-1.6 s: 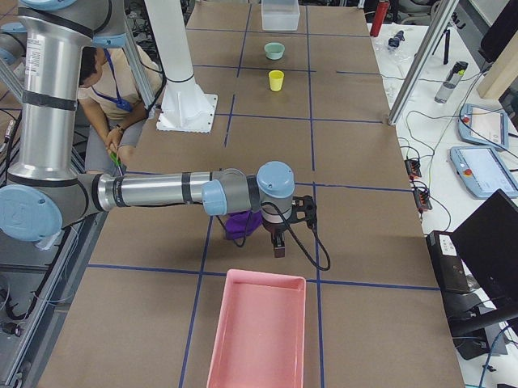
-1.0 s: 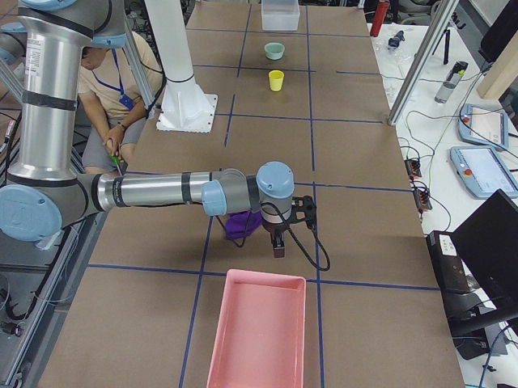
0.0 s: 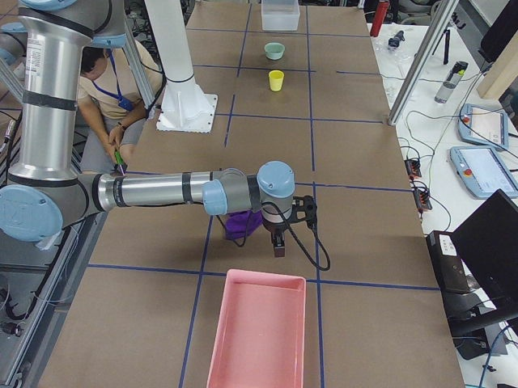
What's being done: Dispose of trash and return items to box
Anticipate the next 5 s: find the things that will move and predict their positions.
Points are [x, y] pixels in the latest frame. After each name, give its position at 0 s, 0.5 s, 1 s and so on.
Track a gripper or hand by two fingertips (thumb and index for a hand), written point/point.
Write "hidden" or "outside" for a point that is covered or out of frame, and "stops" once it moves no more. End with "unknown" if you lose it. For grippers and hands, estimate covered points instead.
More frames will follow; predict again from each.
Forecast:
yellow cup: [276, 80] [276, 80] [276, 80] [276, 80] [276, 80] [276, 80] [277, 80] [281, 74] [296, 46] [297, 27] [294, 11]
robot's left gripper: outside [301, 8]/[296, 14] [286, 46]/[284, 51] [274, 63]/[272, 69] [276, 66]/[275, 73] [278, 69]/[278, 76] [278, 74]/[278, 81] [278, 76]/[278, 77] [297, 45]/[297, 45] [308, 16]/[308, 17] [303, 1]/[303, 1]
robot's right gripper: [275, 226]/[279, 252] [276, 224]/[281, 251] [276, 223]/[281, 249] [276, 223]/[281, 250] [275, 226]/[280, 252] [275, 227]/[280, 254] [275, 227]/[280, 254] [274, 225]/[279, 251] [271, 215]/[278, 240] [262, 188]/[266, 211] [257, 183]/[259, 205]

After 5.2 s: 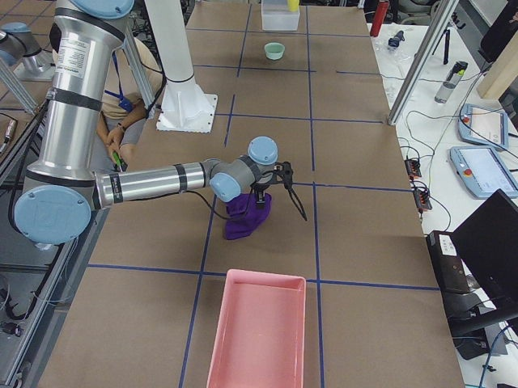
purple cloth: [247, 215] [247, 215] [247, 215] [247, 215] [249, 213] [254, 210] [258, 207] [262, 242] [267, 288] [266, 317] [261, 327]
yellow cup: [293, 3] [285, 2] [283, 7] [282, 14] [282, 17] [282, 17] [282, 17] hidden hidden hidden hidden
hand on the right: [109, 143]/[114, 151] [109, 143]/[114, 151] [109, 143]/[113, 151] [108, 143]/[111, 150] [111, 145]/[114, 152] [116, 148]/[119, 156] [121, 150]/[123, 159] stops
robot's left gripper: [295, 1]/[295, 1] outside [285, 7]/[284, 7] [284, 12]/[282, 14] [290, 10]/[286, 13] [299, 3]/[295, 7] [295, 21]/[292, 25] [287, 34]/[286, 39] [286, 35]/[285, 40] [285, 35]/[283, 41] [277, 44]/[276, 50]
robot's right gripper: [258, 183]/[259, 205] [258, 184]/[260, 206] [258, 187]/[259, 209] [255, 191]/[255, 213] [250, 197]/[250, 218] [247, 205]/[247, 216] [254, 200]/[254, 201] [279, 189]/[279, 191] [278, 259]/[278, 260] [263, 312]/[263, 315] [269, 284]/[270, 308]

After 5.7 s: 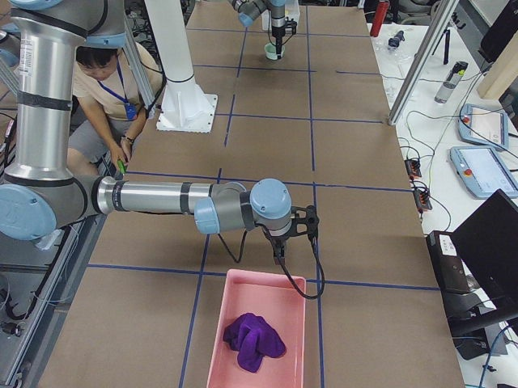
mint green bowl: [274, 51] [280, 49] [283, 48] hidden hidden hidden hidden [284, 9] stops
hand on the left: [125, 160]/[119, 168] [114, 167]/[109, 173] [108, 171]/[104, 176] [116, 166]/[112, 173] [124, 162]/[120, 170] [123, 162]/[118, 170] [106, 169]/[102, 175] [103, 169]/[99, 175] [116, 164]/[111, 170] [126, 159]/[120, 166] [124, 159]/[118, 166]
robot's left gripper: [280, 53]/[279, 60] [280, 57]/[280, 60] [286, 46]/[286, 46] [295, 13]/[295, 14] [289, 1]/[289, 1] [285, 5]/[285, 5] [284, 4]/[283, 4] [287, 2]/[283, 7] [293, 2]/[290, 8] [291, 20]/[286, 24] [292, 12]/[286, 18]
robot's right gripper: [281, 228]/[282, 257] [282, 211]/[281, 239] [281, 208]/[281, 236] [280, 192]/[279, 219] [280, 189]/[278, 215] [279, 190]/[277, 215] [278, 191]/[276, 216] [278, 188]/[277, 213] [279, 195]/[277, 221] [276, 200]/[274, 226] [276, 201]/[274, 226]

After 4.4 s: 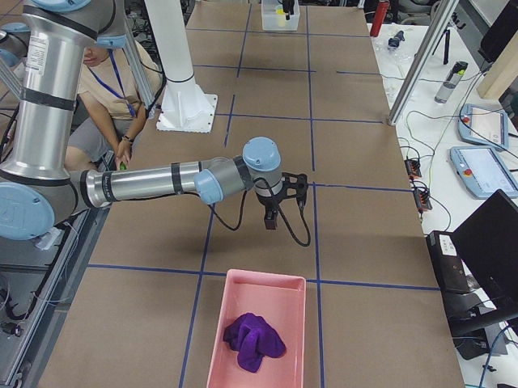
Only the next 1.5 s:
robot's left gripper: [292, 17]/[288, 21] [291, 17]/[285, 22] [289, 6]/[284, 12] outside/[287, 3]

